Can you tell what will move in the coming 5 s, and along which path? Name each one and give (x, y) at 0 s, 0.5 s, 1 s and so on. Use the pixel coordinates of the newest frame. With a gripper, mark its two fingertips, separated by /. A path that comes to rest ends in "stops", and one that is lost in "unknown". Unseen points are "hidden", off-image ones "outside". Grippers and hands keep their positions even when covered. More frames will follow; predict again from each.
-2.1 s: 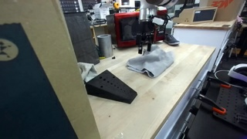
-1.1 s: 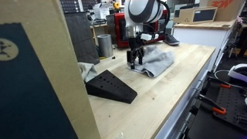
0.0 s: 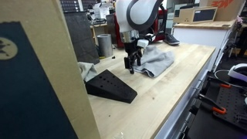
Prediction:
grey cloth: (152, 62) (153, 63) (153, 63) (153, 61) (153, 58) (154, 55) (154, 53) (156, 50) (158, 49) (158, 50) (158, 55)
gripper: (139, 66)/(133, 74) (138, 68)/(132, 74) (137, 70)/(135, 72) (134, 67)/(134, 67) (137, 55)/(137, 55) (144, 48)/(144, 48) (149, 44)/(149, 44) (154, 40)/(154, 40) (159, 38)/(159, 38) (157, 35)/(157, 35) (152, 32)/(152, 33)

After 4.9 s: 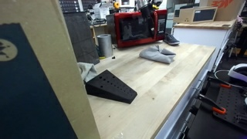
gripper: (154, 33)/(154, 34) (149, 37)/(148, 37) (154, 47)/(152, 48) (161, 54)/(159, 58) (169, 49)/(166, 54) (175, 41)/(173, 48) (169, 39)/(166, 45) (164, 46)/(159, 50) (172, 48)/(167, 52) (173, 50)/(169, 55) (176, 48)/(170, 53)

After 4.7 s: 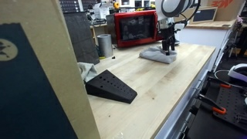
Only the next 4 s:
gripper: (173, 50)/(168, 55) (180, 45)/(174, 52) (185, 41)/(178, 49) (177, 37)/(170, 44) (168, 36)/(161, 41) (164, 33)/(158, 36) (162, 26)/(157, 28) (161, 21)/(156, 23) (159, 18)/(154, 19)

